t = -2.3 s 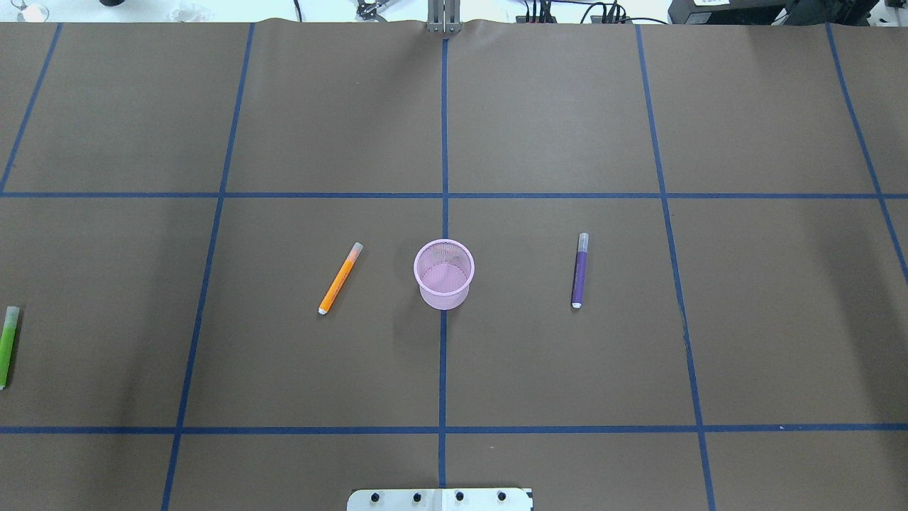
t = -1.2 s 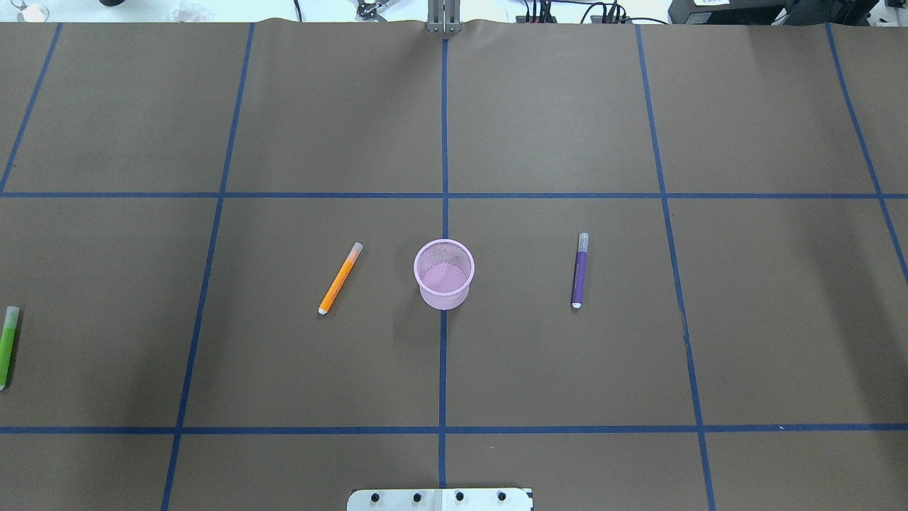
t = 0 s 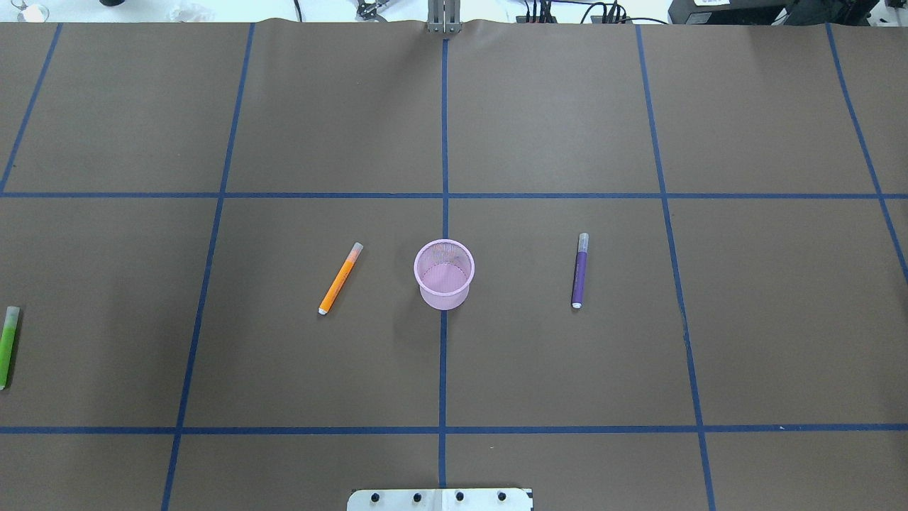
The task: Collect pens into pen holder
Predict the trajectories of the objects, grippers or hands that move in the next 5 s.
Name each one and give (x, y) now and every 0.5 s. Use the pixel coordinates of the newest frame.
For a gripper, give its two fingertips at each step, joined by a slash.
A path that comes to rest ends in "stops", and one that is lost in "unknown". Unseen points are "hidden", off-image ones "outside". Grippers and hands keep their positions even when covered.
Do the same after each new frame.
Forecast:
yellow pen: hidden hidden hidden hidden hidden hidden hidden hidden (794, 154) (686, 145) (552, 175)
robot's right gripper: outside outside outside outside outside outside outside (902, 156)/outside (783, 114)/(791, 112) (632, 113)/(641, 112) (486, 151)/(496, 149)

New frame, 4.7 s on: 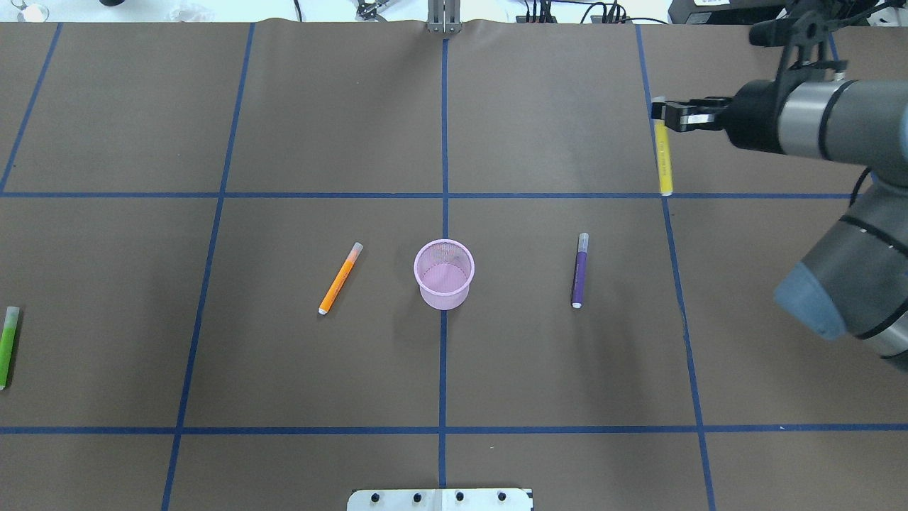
yellow pen: (663, 146) (470, 196) hidden hidden (441, 264) stops
robot's left gripper: outside outside outside outside outside outside outside outside/(0, 295) outside/(18, 316) outside/(16, 321) outside/(21, 325)
robot's right gripper: (565, 130)/(574, 129) (450, 161)/(461, 159) (431, 201)/(442, 199) (417, 216)/(448, 209) (419, 195)/(478, 189) (490, 159)/(548, 160) (593, 111)/(652, 107) (674, 95)/(730, 85) (687, 103)/(743, 93) stops

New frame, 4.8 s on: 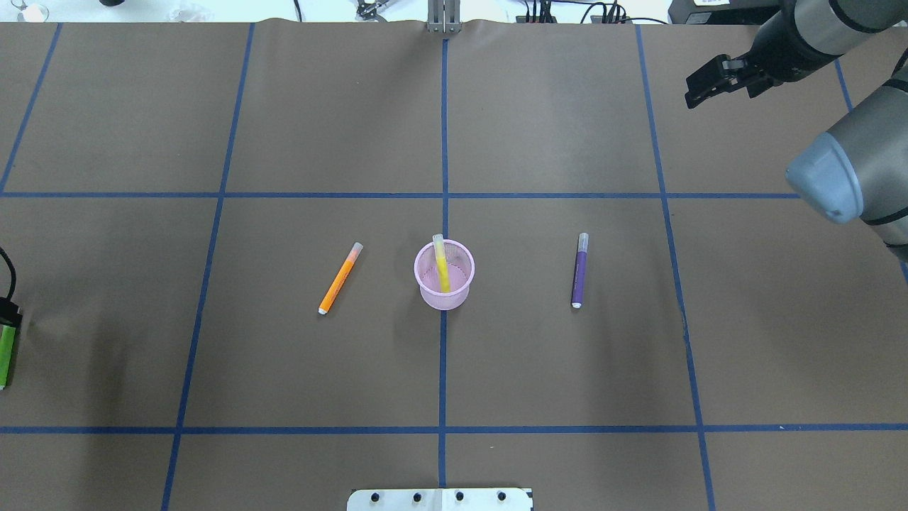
green pen: (7, 348) (7, 348) (10, 345) (36, 322) (157, 235) (289, 209) (413, 226) (450, 235) (452, 238) (446, 255) (444, 265)
robot's left gripper: outside/(20, 324) outside/(24, 328) (12, 325)/(22, 326) (47, 297)/(56, 298) (164, 211)/(172, 214) (281, 166)/(288, 170) (428, 200)/(437, 205) (457, 209)/(466, 214) (453, 208)/(462, 213) (439, 203)/(473, 223) (424, 192)/(471, 218)

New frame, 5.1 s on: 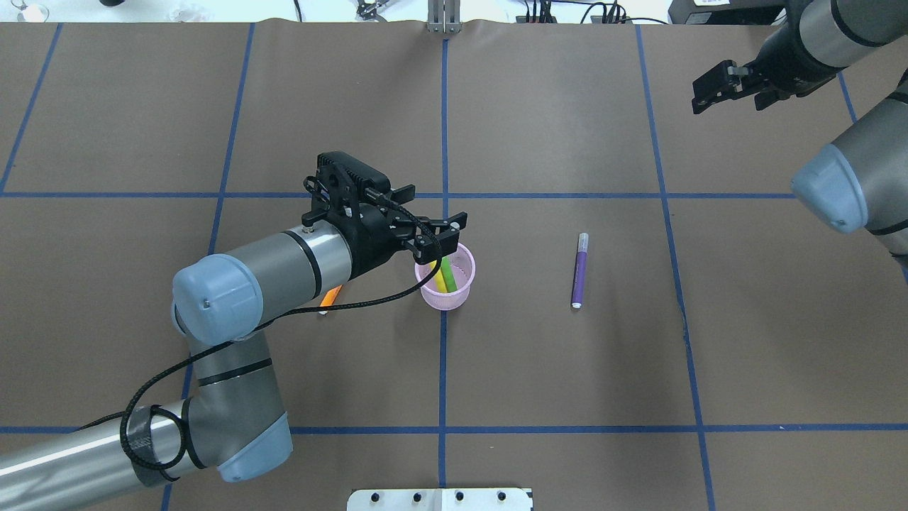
purple pen: (580, 271) (580, 271) (580, 271) (580, 271) (581, 271) (582, 271) (581, 268) (574, 255) (551, 216) (528, 178) (472, 200)
robot's left gripper: (416, 190)/(464, 216) (313, 165)/(368, 188) (184, 125)/(242, 150) (160, 109)/(218, 138) (161, 107)/(219, 136) (162, 106)/(220, 136) (162, 107)/(220, 136) (163, 108)/(221, 137) (165, 110)/(223, 139) stops
robot's right gripper: (696, 109)/(754, 105) (676, 126)/(734, 129) (618, 183)/(674, 191) (579, 238)/(631, 244) (570, 249)/(609, 253) (577, 251)/(596, 254) (578, 253)/(591, 255) (577, 242)/(586, 243) (564, 184)/(574, 185) (523, 148)/(533, 150) (478, 171)/(488, 174)

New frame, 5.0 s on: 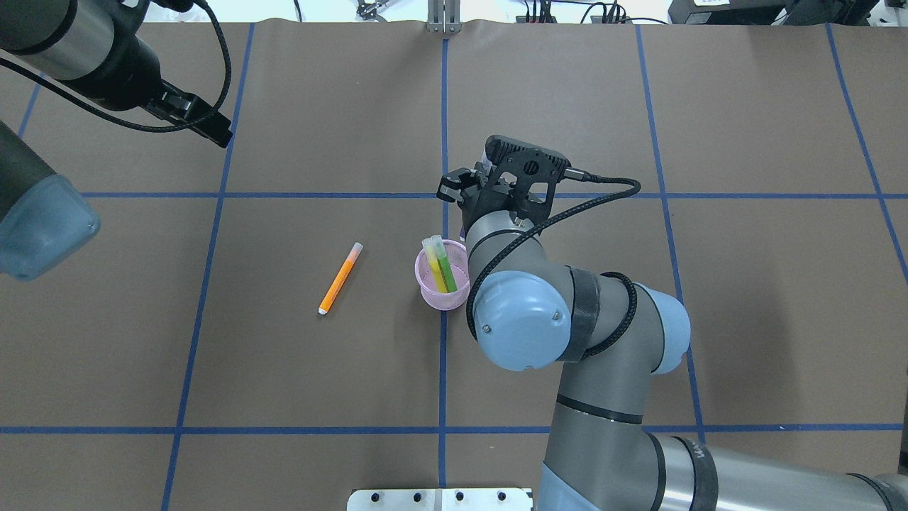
purple pen: (472, 200) hidden (460, 237) (457, 254) (455, 263) stops
orange pen: (340, 278) (340, 278) (340, 278) (340, 278) (340, 278) (340, 278) (340, 278) (340, 278) (340, 278) (345, 267) (353, 250)
robot's left gripper: (170, 114)/(227, 140) (170, 115)/(227, 141) (174, 119)/(231, 145) (226, 169)/(278, 194) (277, 210)/(324, 231) (311, 231)/(357, 250) (329, 249)/(370, 267) (344, 260)/(365, 270) (345, 261)/(363, 270) stops
robot's right gripper: (479, 169)/(489, 172) (463, 201)/(473, 203) (438, 213)/(483, 222) (479, 176)/(538, 188) (576, 130)/(636, 136) (672, 110)/(732, 108) (721, 107)/(779, 101) (727, 109)/(786, 102) stops

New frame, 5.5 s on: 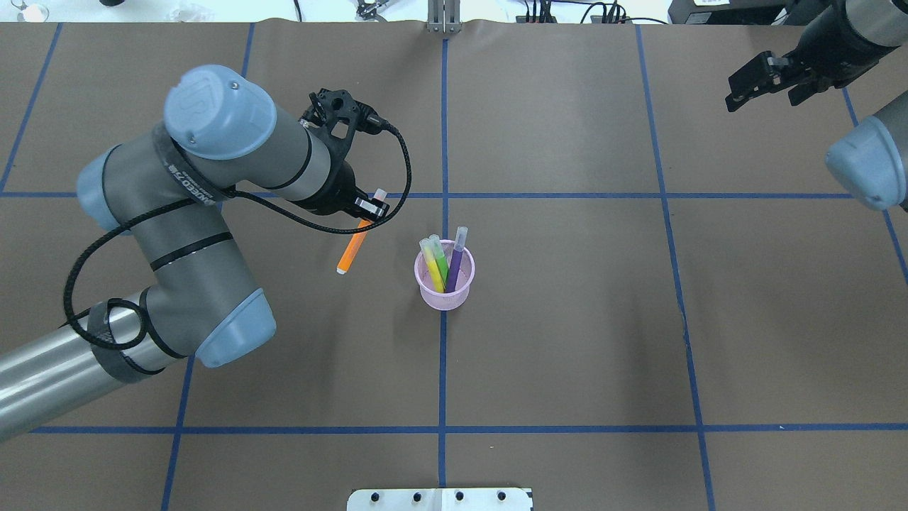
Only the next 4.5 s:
orange pen: (360, 233) (406, 209) (443, 209) (449, 240) (453, 264) stops
robot's left gripper: (370, 214)/(379, 218) (417, 179)/(426, 184) (453, 188)/(461, 193) (458, 206)/(465, 211) (445, 205)/(476, 224) (384, 200)/(425, 222) (262, 179)/(309, 203) (62, 149)/(110, 180) outside outside
robot's right gripper: (731, 106)/(790, 100) (744, 103)/(803, 97) (762, 100)/(821, 93) (765, 99)/(824, 91) (766, 98)/(825, 90) (808, 87)/(866, 78) outside outside outside outside

